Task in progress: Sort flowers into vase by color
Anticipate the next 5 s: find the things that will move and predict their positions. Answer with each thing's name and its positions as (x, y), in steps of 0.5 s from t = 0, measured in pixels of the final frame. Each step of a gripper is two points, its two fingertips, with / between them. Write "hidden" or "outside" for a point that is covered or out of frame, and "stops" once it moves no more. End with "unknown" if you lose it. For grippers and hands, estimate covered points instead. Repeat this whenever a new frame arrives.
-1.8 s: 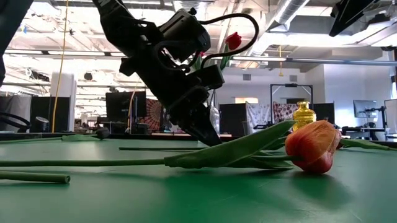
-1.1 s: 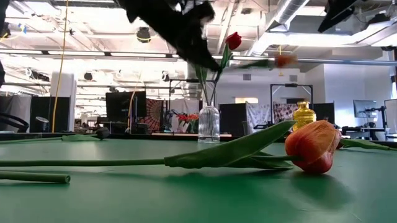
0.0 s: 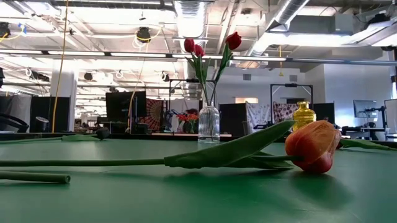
small orange tulip: hidden hidden hidden hidden hidden hidden (278, 16) (289, 33) (295, 51) (295, 63) (296, 75)
robot's right gripper: outside outside outside outside outside outside (265, 1)/(265, 1) (289, 46)/(289, 46) (295, 60)/(295, 60) (296, 69)/(296, 69) (298, 87)/(298, 87)

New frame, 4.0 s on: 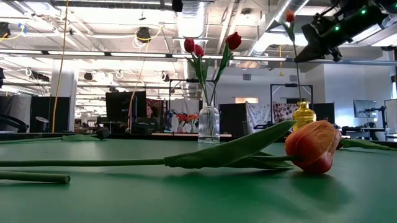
small orange tulip: (295, 51) (295, 63) (296, 75) (297, 87) stops
orange tulip: (367, 145) (367, 145) (367, 145) (367, 145) (367, 145) (367, 145) (367, 145) (367, 145) (363, 140) (344, 114) (325, 89)
robot's left gripper: outside outside outside outside outside (212, 5)/outside (212, 6)/outside (211, 11)/(215, 1) stops
robot's right gripper: (295, 60)/(295, 60) (296, 69)/(296, 69) (298, 87)/(298, 87) (298, 88)/(301, 90) (307, 76)/(315, 82) (340, 69)/(350, 81) (371, 105)/(383, 110) (395, 131)/outside (396, 155)/outside outside (348, 123)/(348, 123)

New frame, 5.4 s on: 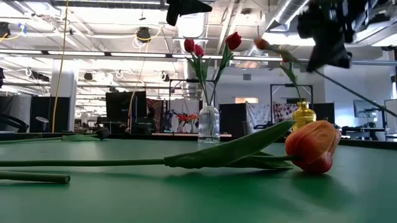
orange tulip: (310, 69) (296, 41) (282, 12) (293, 19) (295, 31) (297, 44) (298, 65) (303, 74) (306, 76) (309, 76) (312, 77)
robot's left gripper: (212, 9)/outside (211, 9)/outside (210, 11)/(215, 2) (209, 11)/(215, 2) (208, 12)/(214, 3) (208, 12)/(214, 3) (207, 15)/(213, 6) (207, 14)/(213, 5) (208, 13)/(214, 4) (209, 16)/(214, 7) (192, 36)/(191, 24)
robot's right gripper: (309, 71)/(309, 72) (286, 29)/(286, 30) (280, 16)/(280, 17) (292, 22)/(292, 22) (298, 48)/(299, 48) (298, 54)/(298, 54) (298, 72)/(298, 72) (298, 77)/(300, 78) (302, 75)/(308, 77) (326, 67)/(333, 69) (328, 42)/(330, 53)

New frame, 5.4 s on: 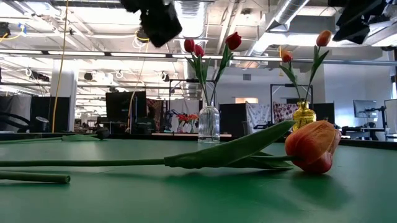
orange-red tulip: (230, 154) (230, 154) (230, 154) (232, 128) hidden hidden hidden hidden hidden hidden (299, 34)
robot's left gripper: (174, 34)/(164, 15) (167, 116)/(154, 102) (153, 177)/(146, 183) (170, 139)/(170, 139) (214, 19)/(214, 19) outside outside outside outside outside outside
robot's right gripper: (338, 26)/(334, 42) (347, 16)/(338, 32) (361, 7)/(347, 25) (359, 6)/(346, 24) outside/(323, 6) outside outside outside outside outside (291, 38)/(291, 38)

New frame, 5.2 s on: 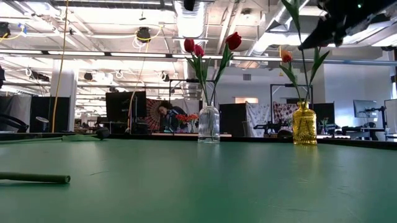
small orange tulip: (296, 87) (296, 87) (296, 87) (295, 84) (295, 81) stops
orange-red tulip: (299, 34) (309, 44) (310, 47) (306, 51) (303, 55) (299, 59) (302, 70) (307, 78) stops
robot's left gripper: outside outside outside outside outside outside outside outside outside (221, 7)/(223, 0) (207, 28)/(207, 24)
robot's right gripper: (298, 48)/(299, 48) (306, 57)/(307, 57) (305, 58)/(306, 58) (304, 55)/(305, 55) (297, 69)/(297, 69) (297, 70)/(297, 70) (301, 77)/(302, 77) (299, 78)/(304, 78) (307, 75)/(315, 76) (308, 60)/(309, 69) (381, 34)/(355, 58)

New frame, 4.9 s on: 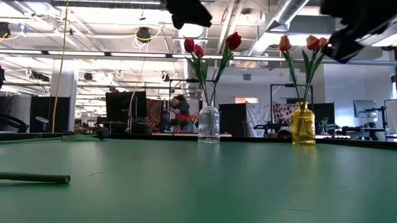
robot's left gripper: (210, 25)/(210, 20) (199, 35)/(198, 32) (200, 34)/(198, 31) (200, 36)/(198, 33) (200, 36)/(199, 33) (200, 36)/(199, 33) (199, 37)/(198, 34) (199, 38)/(198, 35) (198, 39)/(198, 36) (199, 38)/(199, 35) (204, 27)/(204, 24)
robot's right gripper: (353, 40)/(335, 60) outside outside outside outside outside outside outside outside outside outside

